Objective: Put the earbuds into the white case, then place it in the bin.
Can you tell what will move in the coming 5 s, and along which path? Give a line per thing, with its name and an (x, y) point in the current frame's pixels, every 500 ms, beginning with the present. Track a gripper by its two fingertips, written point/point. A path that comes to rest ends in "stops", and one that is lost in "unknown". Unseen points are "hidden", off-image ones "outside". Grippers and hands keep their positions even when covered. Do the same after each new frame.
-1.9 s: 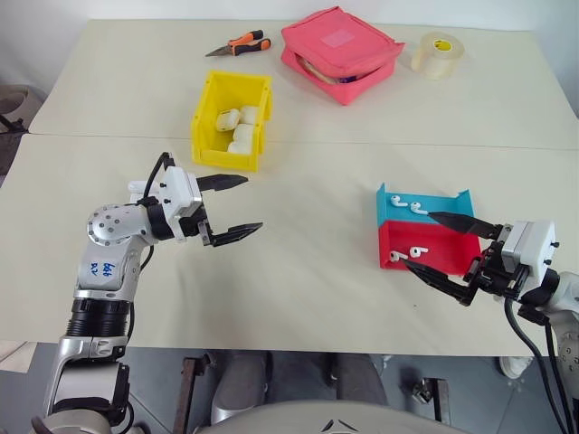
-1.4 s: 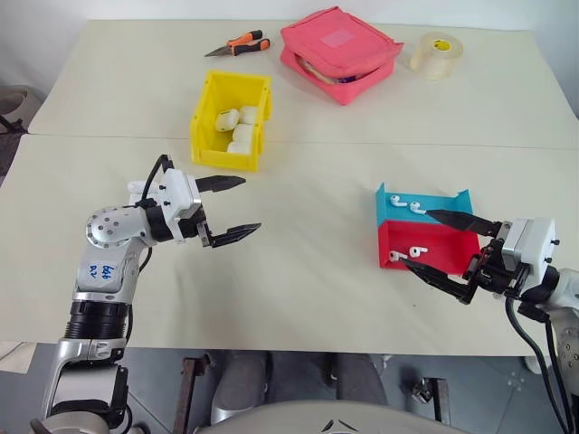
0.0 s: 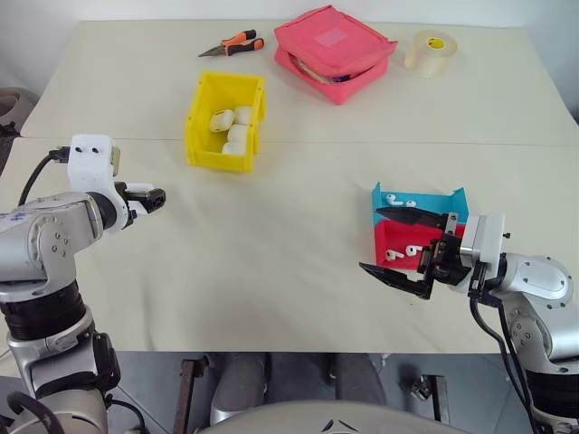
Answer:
white earbud case: (142, 192) (142, 192) (160, 183) (204, 160) (301, 182) (360, 213) (346, 223) stops
left gripper: (152, 193)/(164, 196) (138, 193)/(166, 204) (150, 183)/(183, 199) (195, 158)/(224, 180) (294, 171)/(316, 208) (353, 195)/(372, 244) (339, 205)/(357, 251) (337, 205)/(356, 252) (340, 206)/(359, 252) (341, 205)/(361, 251) (337, 205)/(356, 250)
right gripper: (375, 210)/(359, 263) (378, 211)/(359, 262) (387, 209)/(365, 260) (406, 206)/(381, 256) (463, 229)/(432, 276) (485, 250)/(458, 296) (445, 243)/(438, 290) (420, 237)/(419, 278) (414, 244)/(417, 269) (412, 252)/(414, 265) (416, 237)/(413, 249)

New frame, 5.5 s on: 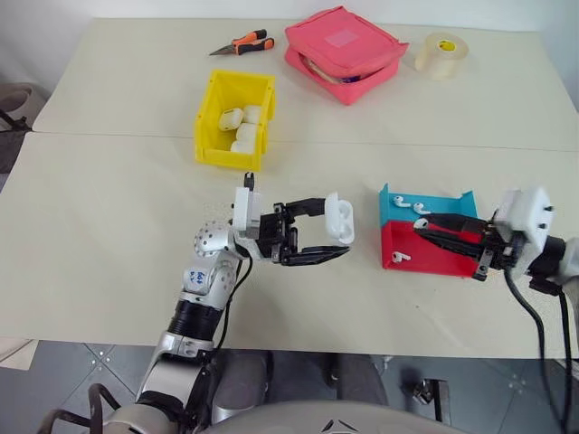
white earbud case: (339, 220) (342, 211) (343, 206) (346, 205) (349, 206) (343, 186) (334, 187) (324, 202) (321, 213) (327, 216) (328, 216)
white earbud: (422, 224) (364, 192) (349, 184) (353, 184) (356, 187) (349, 175) (362, 246) (366, 275) (365, 282) stops
left gripper: (332, 204)/(350, 249) (335, 199)/(352, 241) (336, 195)/(354, 235) (339, 193)/(357, 234) (342, 196)/(359, 235) (334, 174)/(357, 215) (326, 177)/(348, 216) (317, 191)/(338, 230) (315, 200)/(335, 240) (319, 203)/(340, 243) (321, 203)/(341, 243)
right gripper: (422, 217)/(413, 230) (363, 181)/(354, 197) (348, 172)/(339, 189) (353, 173)/(343, 187) (355, 176)/(347, 189) (361, 178)/(346, 212) (423, 191)/(398, 232) (463, 216)/(435, 259) (450, 228)/(431, 273) (409, 231)/(403, 275) (394, 242)/(392, 269)

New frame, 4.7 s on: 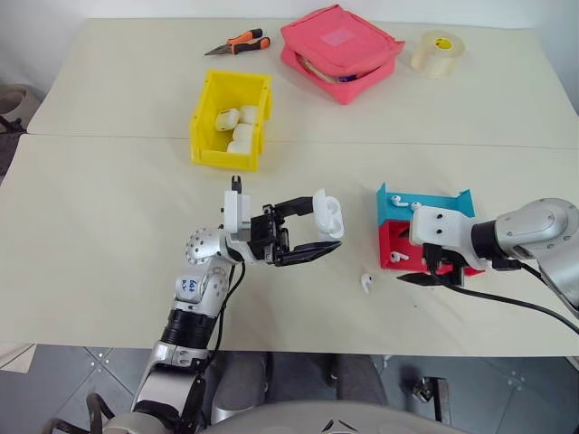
white earbud case: (328, 216) (327, 216) (328, 215) (328, 213) (328, 213) (328, 210) (331, 204) (334, 203) stops
white earbud: (397, 256) (398, 253) (398, 254) (395, 256) (398, 254) (401, 222) (376, 178) (350, 175) (345, 182) (348, 186) (347, 189)
left gripper: (321, 203)/(342, 243) (321, 203)/(341, 243) (321, 202)/(341, 241) (322, 201)/(343, 241) (322, 201)/(342, 241) (322, 197)/(341, 239) (325, 193)/(343, 234) (327, 192)/(345, 233) stops
right gripper: (399, 235)/(396, 278) (392, 244)/(391, 266) (391, 246)/(390, 265) (390, 250)/(388, 261) (393, 247)/(391, 260) (396, 213)/(392, 228) (372, 168)/(363, 183) (346, 164)/(337, 178) (344, 170)/(335, 184) (347, 175)/(339, 188) (346, 179)/(339, 198)

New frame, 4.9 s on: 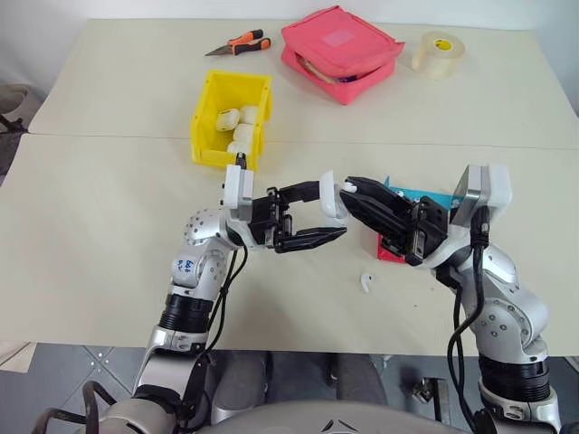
white earbud case: (335, 199) (334, 203) (329, 204) (320, 208) (324, 209) (328, 209) (325, 205) (325, 205) (327, 205) (331, 204) (341, 198)
white earbud: (348, 188) (342, 193) (336, 194) (327, 196) (331, 198) (334, 198) (329, 194) (330, 194) (331, 194) (335, 193) (346, 186)
white earbud: hidden hidden hidden (417, 203) (417, 203) (417, 203) (417, 203) (416, 202) (416, 199) (419, 192) (391, 183)
left gripper: (328, 188)/(347, 230) (328, 192)/(344, 234) (323, 192)/(341, 235) (314, 195)/(333, 236) (318, 196)/(338, 236) (321, 197)/(342, 236) (318, 194)/(339, 231) (318, 194)/(340, 231) (319, 193)/(341, 232) (323, 191)/(344, 231) (334, 185)/(353, 224)
right gripper: (347, 178)/(340, 192) (343, 182)/(334, 223) (388, 194)/(372, 242) (464, 214)/(437, 254) (467, 191)/(445, 230) (430, 171)/(416, 205) (421, 181)/(416, 208) (415, 191)/(413, 206) (415, 193)/(413, 205) (419, 186)/(415, 198) (393, 177)/(383, 191)

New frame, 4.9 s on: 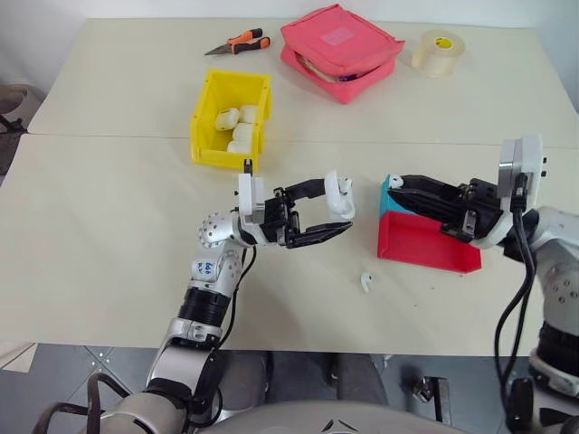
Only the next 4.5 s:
white earbud case: (340, 197) (345, 200) (346, 203) (342, 200) (319, 215) (327, 232) (331, 233) (276, 193) (223, 107) (235, 120)
white earbud: (345, 185) (350, 189) (352, 192) (347, 190) (327, 205) hidden hidden hidden hidden hidden
white earbud: (395, 183) (375, 184) (356, 201) (350, 206) (327, 224) hidden hidden hidden hidden hidden
left gripper: (333, 184)/(353, 223) (337, 187)/(356, 227) (340, 191)/(356, 231) (335, 188)/(352, 227) (314, 200)/(327, 239) (327, 213)/(329, 252) (331, 214)/(333, 252) (267, 183)/(288, 209) (210, 108)/(242, 116) (222, 99)/(259, 113)
right gripper: (397, 176)/(387, 191) (376, 180)/(365, 193) (359, 196)/(347, 209) (354, 196)/(346, 213) (382, 217)/(375, 231) (346, 212)/(345, 216) (346, 226)/(345, 231) (410, 199)/(386, 231) (408, 180)/(374, 224) (401, 170)/(365, 213)

